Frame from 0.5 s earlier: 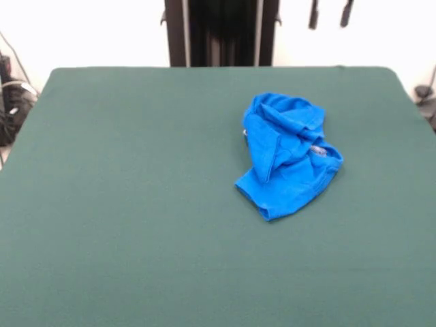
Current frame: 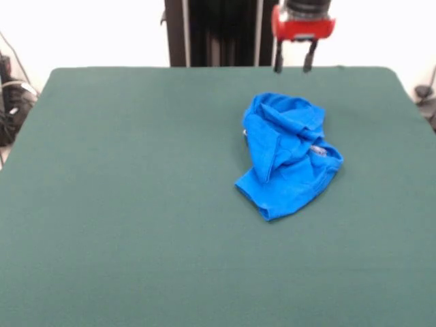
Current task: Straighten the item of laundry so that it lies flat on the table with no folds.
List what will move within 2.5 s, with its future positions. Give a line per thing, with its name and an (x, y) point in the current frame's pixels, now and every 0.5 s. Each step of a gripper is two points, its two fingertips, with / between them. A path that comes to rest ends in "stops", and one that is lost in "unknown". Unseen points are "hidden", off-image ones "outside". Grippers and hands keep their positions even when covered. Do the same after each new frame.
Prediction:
red robot gripper with black fingers: (277, 72)/(307, 71) (270, 98)/(297, 98) (270, 100)/(296, 101) (270, 97)/(295, 99) (267, 83)/(294, 84) (264, 66)/(294, 68)

